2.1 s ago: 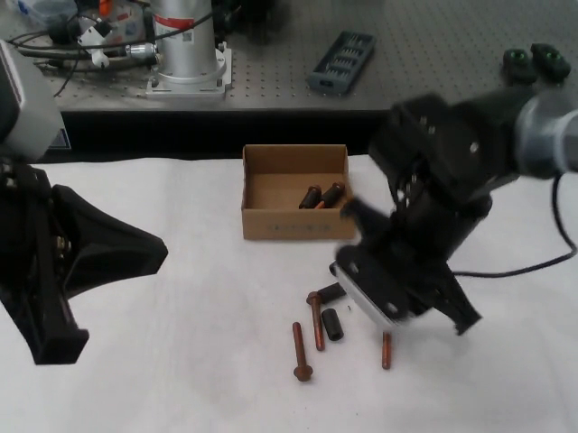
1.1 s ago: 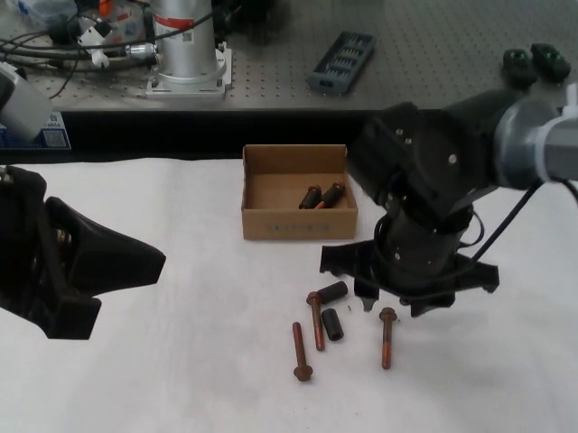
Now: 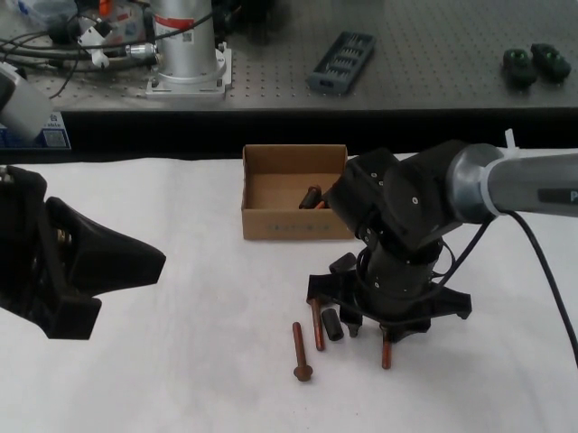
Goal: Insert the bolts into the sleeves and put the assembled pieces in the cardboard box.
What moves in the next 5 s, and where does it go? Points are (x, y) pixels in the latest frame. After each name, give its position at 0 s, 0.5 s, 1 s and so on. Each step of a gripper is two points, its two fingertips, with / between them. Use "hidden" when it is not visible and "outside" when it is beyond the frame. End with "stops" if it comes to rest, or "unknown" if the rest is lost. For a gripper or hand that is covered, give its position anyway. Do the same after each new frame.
copper-colored bolt: (387, 336) (389, 335) (399, 319) (470, 314) (547, 320) (568, 331) (576, 342) hidden hidden hidden (576, 308)
black sleeve: hidden hidden (332, 292) (332, 292) (332, 292) (332, 292) (332, 292) (332, 292) (335, 294) (343, 274) (354, 216)
left gripper: (161, 272)/(158, 259) (155, 270)/(152, 256) (161, 263)/(158, 250) (226, 274)/(213, 251) (292, 290)/(269, 255) (315, 295)/(294, 264) (328, 296)/(312, 276) (332, 302)/(321, 281) (335, 306)/(327, 286) (340, 283)/(333, 268) (351, 228)/(342, 212)
right gripper: (393, 337)/(353, 333) (393, 332)/(368, 333) (402, 311)/(387, 316) (474, 311)/(465, 308) (550, 324)/(550, 311) (570, 335)/(571, 321) (575, 345)/(576, 333) outside outside outside (567, 315)/(576, 300)

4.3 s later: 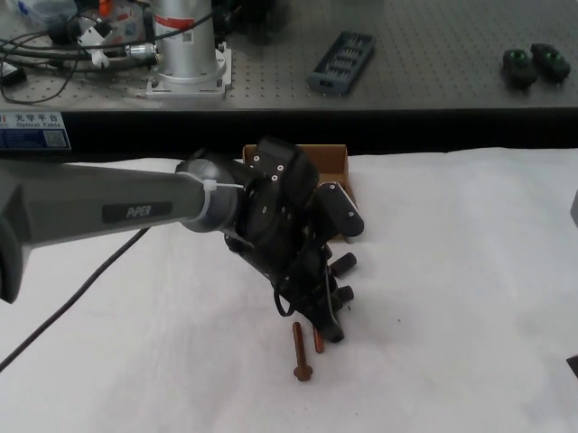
copper-colored bolt: hidden hidden (562, 295) (479, 234) (397, 173) (331, 125) (325, 125) (311, 124) (330, 108) stops
black sleeve: (339, 297) (350, 239) (356, 194) (342, 201) (328, 208) (316, 209) (314, 198) (314, 189) (310, 197) (312, 177) (312, 172)
left gripper: (336, 305)/(330, 290) (347, 250)/(339, 234) (353, 209)/(343, 193) (338, 221)/(330, 205) (323, 234)/(317, 217) (312, 238)/(307, 223) (312, 227)/(307, 212) (312, 216)/(306, 201) (310, 224)/(303, 209) (312, 203)/(304, 189) (313, 199)/(306, 184)
right gripper: outside outside (551, 301)/(561, 287) (469, 232)/(477, 219) (387, 163)/(393, 152) (320, 109)/(325, 98) (313, 106)/(319, 95) (298, 105)/(304, 95) (316, 88)/(322, 79) stops

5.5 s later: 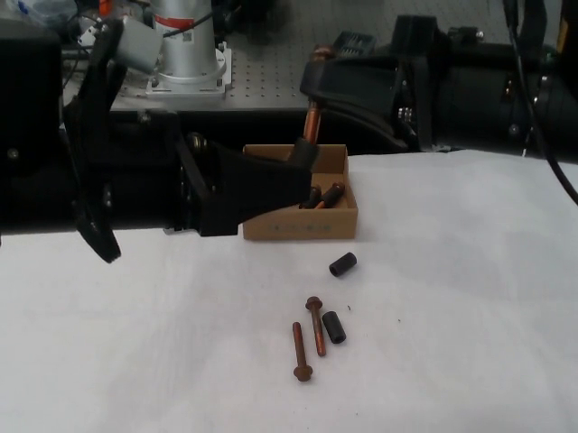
copper-colored bolt: (315, 99) (315, 92) (315, 85) (305, 106) (307, 124) (305, 129) (284, 106) (293, 112) (292, 92) (296, 117) (302, 154)
black sleeve: (302, 158) (299, 148) (297, 137) (296, 127) (300, 143) (298, 146) (294, 82) (303, 87) (299, 75) (301, 106) (305, 147)
left gripper: (307, 185)/(300, 170) (305, 174)/(298, 160) (303, 163)/(295, 149) (303, 152)/(294, 139) (304, 171)/(297, 157) (301, 170)/(294, 157) (297, 115)/(289, 100) (306, 115)/(298, 102) (303, 94)/(296, 86) (298, 110)/(283, 104) (293, 135)/(267, 129)
right gripper: (304, 80)/(311, 73) (305, 74)/(312, 66) (306, 67)/(313, 60) (298, 90)/(305, 82) (301, 110)/(308, 101) (298, 115)/(307, 102) (302, 170)/(304, 124) (336, 206)/(330, 195) (453, 236)/(453, 226) (477, 240)/(478, 231) (479, 239)/(479, 229)

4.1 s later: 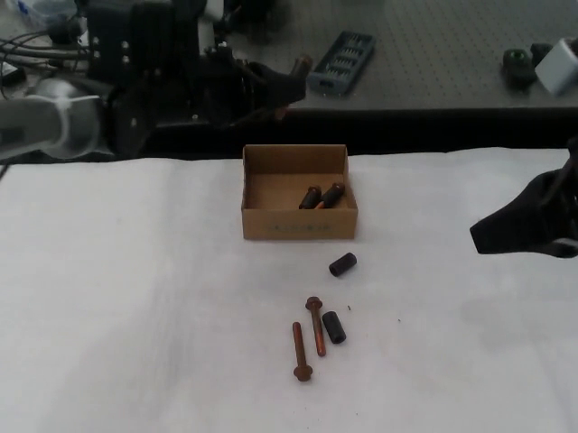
copper-colored bolt: (292, 88) (297, 124) (303, 161) (307, 190) (307, 190) (307, 190) (307, 190) hidden (307, 190) hidden hidden
black sleeve: (298, 73) (302, 114) (306, 155) (309, 188) (309, 188) (309, 188) (309, 188) hidden hidden hidden hidden
left gripper: (303, 90)/(295, 83) (297, 115)/(280, 109) (292, 140)/(264, 135) (281, 160)/(249, 153) (252, 164)/(235, 143) (191, 224)/(184, 201) (111, 294)/(108, 280) (79, 254)/(76, 242) (80, 250)/(78, 238) (75, 249)/(72, 237) (73, 249)/(70, 237)
right gripper: (476, 242)/(478, 232) (478, 240)/(478, 230) (479, 239)/(479, 229) (477, 244)/(476, 233) (462, 275)/(460, 263) (432, 315)/(426, 300) (387, 338)/(370, 324) (349, 314)/(321, 315) (351, 323)/(324, 328) (346, 318)/(323, 327) (345, 318)/(324, 328)

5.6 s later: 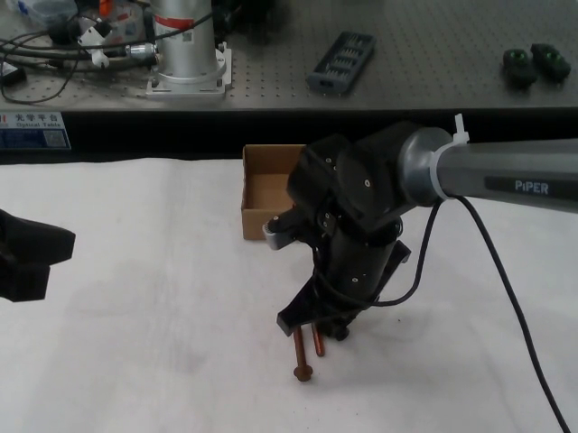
black sleeve: (336, 326) (363, 303) (464, 239) (559, 280) (576, 291) (576, 291) (576, 291) (552, 281) (520, 269) (379, 242) (254, 203)
copper-colored bolt: (316, 325) (316, 325) (316, 325) (316, 325) (316, 325) (315, 325) (313, 326) (310, 278) (306, 218) (248, 115) (184, 63)
left gripper: (71, 248)/(69, 237) (101, 228)/(98, 217) (227, 275)/(198, 263) (309, 284)/(266, 279) (329, 307)/(280, 305) (326, 316)/(290, 316) (321, 322)/(302, 322) (317, 274)/(302, 273) (314, 212)/(298, 210) (253, 110)/(242, 100) (192, 56)/(184, 49)
right gripper: (344, 321)/(325, 331) (371, 299)/(352, 309) (471, 235)/(452, 245) (553, 293)/(557, 284) (576, 307)/(576, 294) (576, 308)/(576, 294) (576, 308)/(576, 294) (548, 296)/(550, 283) (510, 282)/(515, 268) (370, 252)/(375, 240) (245, 212)/(249, 201)

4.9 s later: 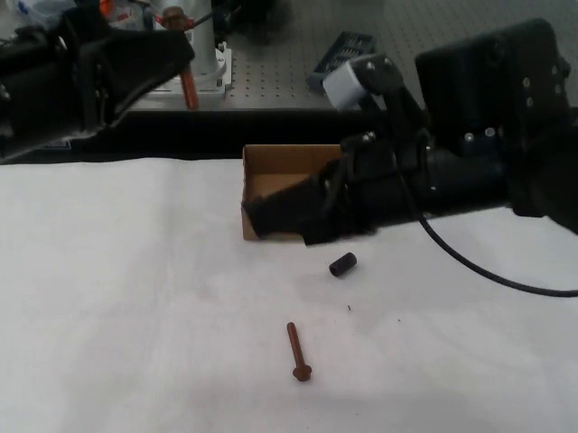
black sleeve: (260, 214) (230, 160) (220, 165) (211, 169) (215, 166) (215, 165) (218, 159) (226, 153) (230, 153) (231, 162) (234, 162)
copper-colored bolt: (182, 58) (188, 85) (196, 88) (205, 92) (209, 94) (209, 98) (209, 102) (211, 100) (213, 102) (217, 111) (217, 112)
left gripper: (191, 51)/(182, 43) (196, 77)/(189, 69) (205, 81)/(198, 73) (213, 85)/(207, 76) (217, 87)/(211, 78) (217, 90)/(210, 81) (217, 95)/(211, 86) (218, 95)/(211, 86) (221, 98)/(214, 89) (224, 107)/(217, 97) (224, 108)/(217, 98)
right gripper: (252, 223)/(256, 212) (219, 169)/(224, 159) (210, 174)/(215, 164) (200, 179)/(206, 169) (205, 176)/(210, 165) (205, 174)/(211, 164) (208, 168)/(214, 158) (216, 162)/(222, 152) (222, 163)/(226, 152) (224, 172)/(228, 160) (227, 172)/(231, 160)

